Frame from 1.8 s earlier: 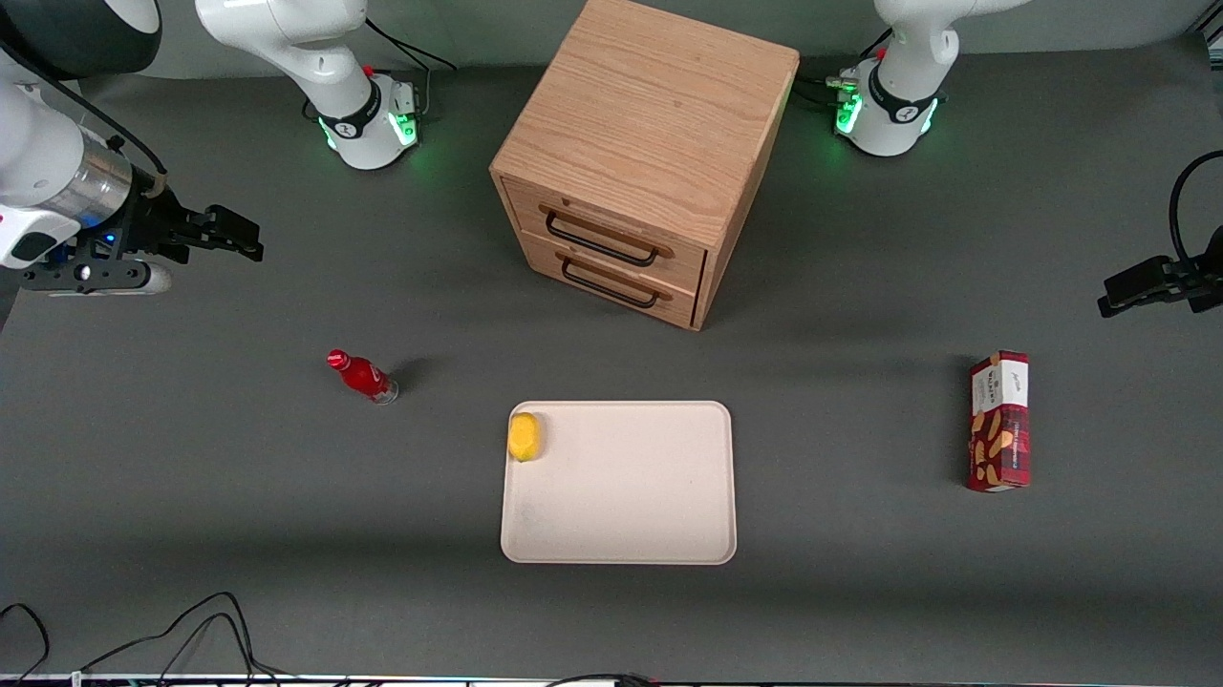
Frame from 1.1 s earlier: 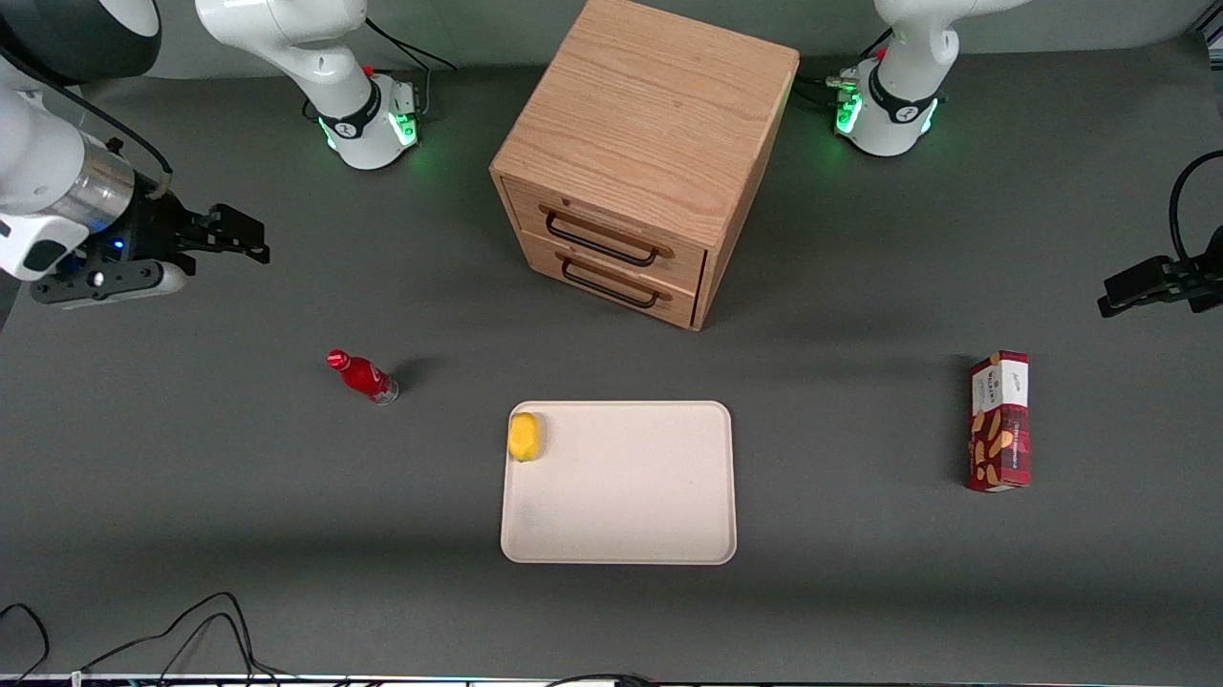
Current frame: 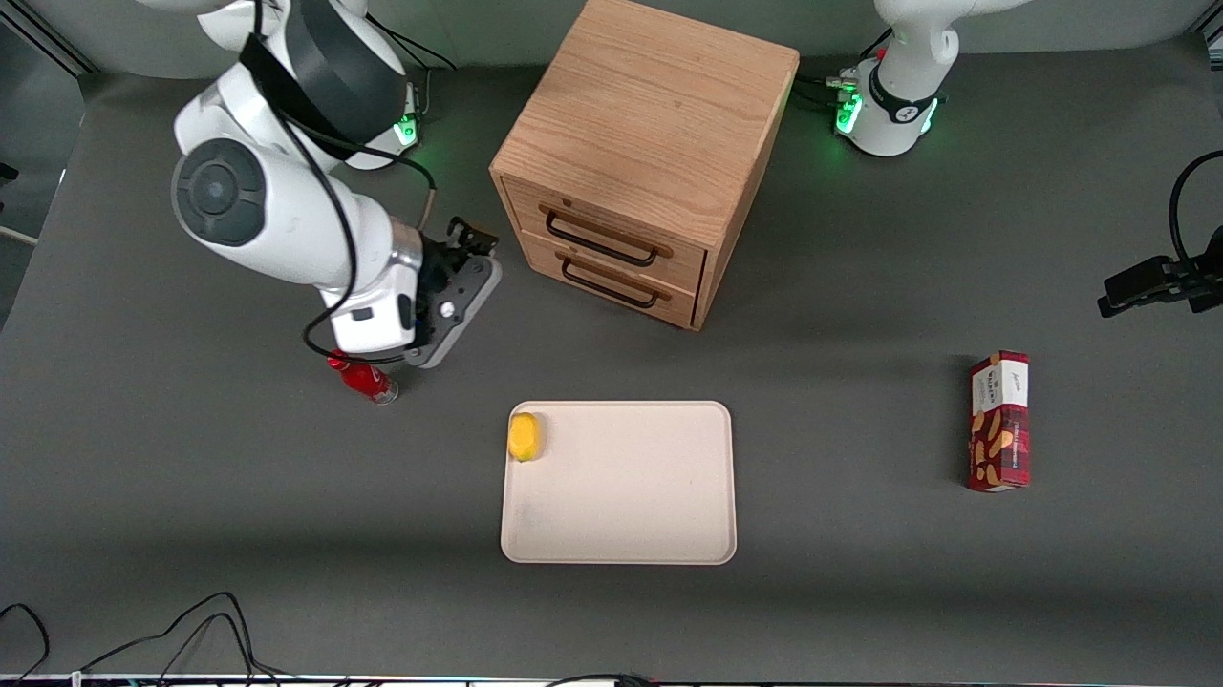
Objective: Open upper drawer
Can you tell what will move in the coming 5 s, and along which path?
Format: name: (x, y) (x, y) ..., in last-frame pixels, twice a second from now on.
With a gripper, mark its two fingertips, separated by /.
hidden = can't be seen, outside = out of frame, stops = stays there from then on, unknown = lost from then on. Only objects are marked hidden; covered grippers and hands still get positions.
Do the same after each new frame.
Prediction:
upper wooden drawer with black handle: (638, 158) (638, 158) (638, 158) (638, 158) (638, 158) (638, 158) (638, 158) (637, 161) (632, 175) (625, 192) (620, 203)
gripper: (448, 325)/(491, 268) (522, 303)/(555, 245) (556, 300)/(585, 243) (567, 296)/(594, 241) (575, 289)/(601, 234) (575, 292)/(601, 238) (572, 298)/(598, 245) (571, 300)/(598, 247) (555, 317)/(583, 266) (556, 336)/(585, 284) (552, 347)/(582, 296)

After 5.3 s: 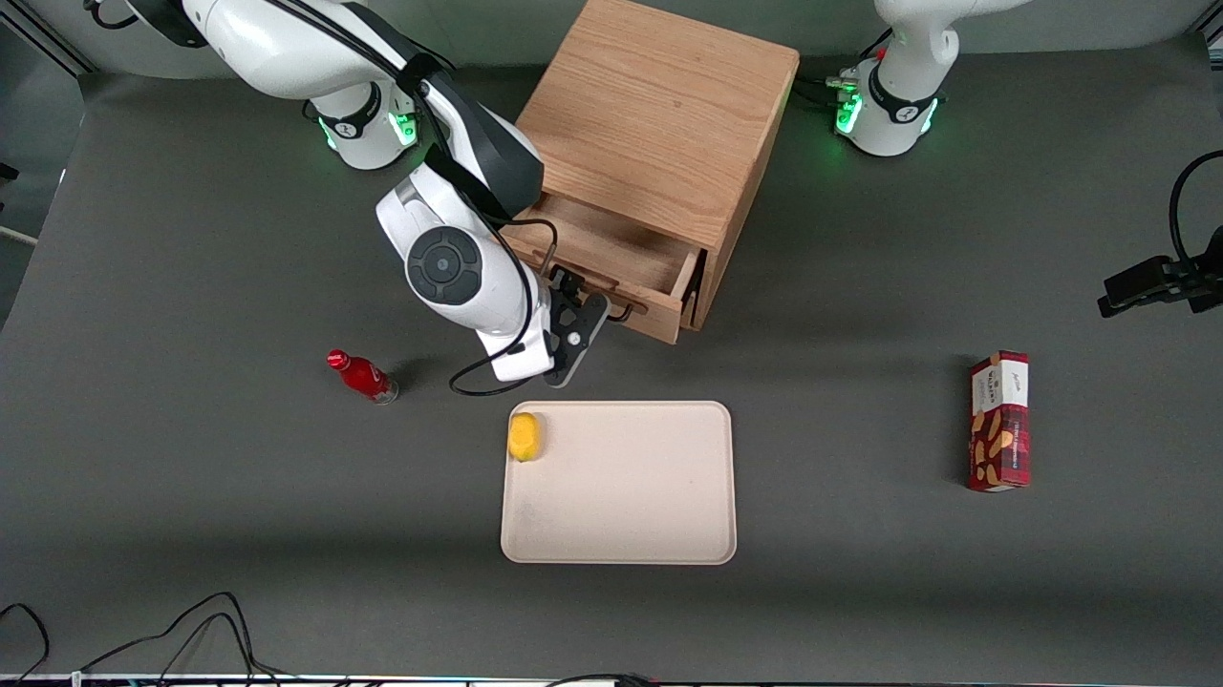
upper wooden drawer with black handle: (617, 210) (612, 221) (607, 231) (602, 243) (597, 254) (593, 264) (588, 276) (583, 286) (579, 296) (574, 306) (571, 311)
gripper: (545, 354)/(575, 303) (534, 362)/(566, 311) (532, 380)/(564, 329) (525, 393)/(558, 342) (513, 407)/(548, 356) (505, 418)/(540, 366) (499, 429)/(534, 377) (493, 437)/(530, 386) (478, 451)/(517, 400) (470, 465)/(509, 414) (473, 472)/(513, 421)

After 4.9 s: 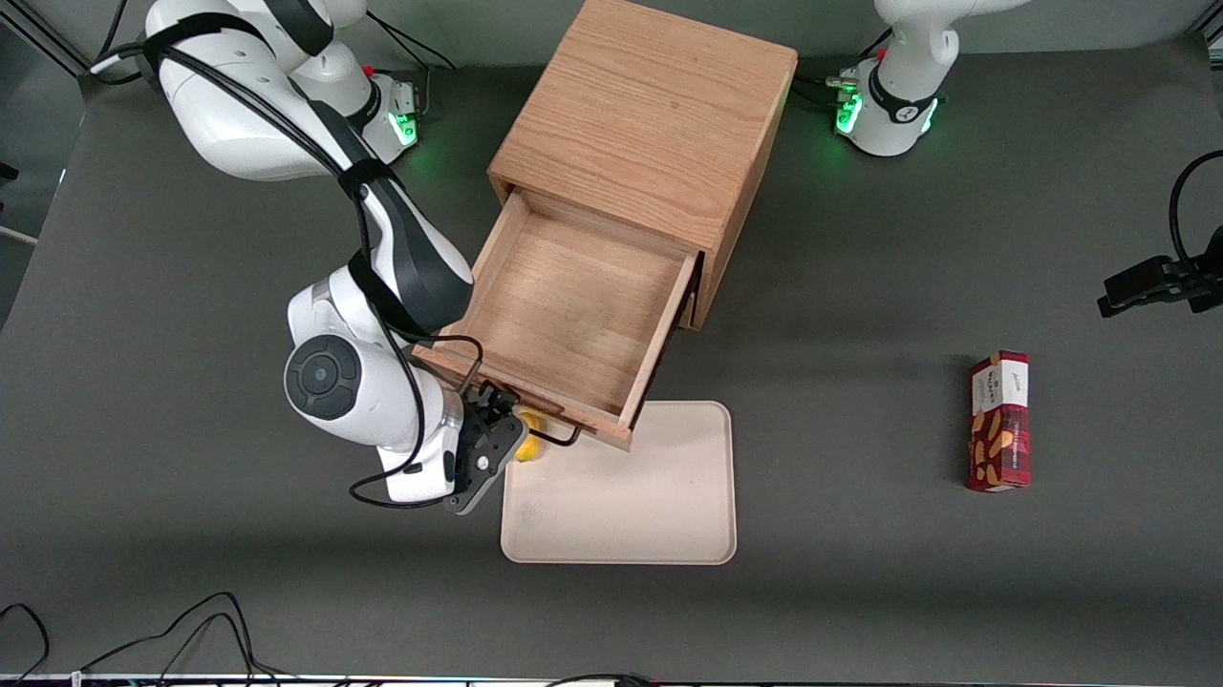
gripper: (473, 471)/(512, 421) (474, 475)/(514, 424) (455, 472)/(498, 418) (399, 410)/(447, 354) (291, 330)/(349, 287) (234, 292)/(299, 272) (199, 269)/(268, 260) (210, 269)/(278, 265) (195, 265)/(263, 263) (183, 261)/(250, 261) (179, 261)/(246, 262)

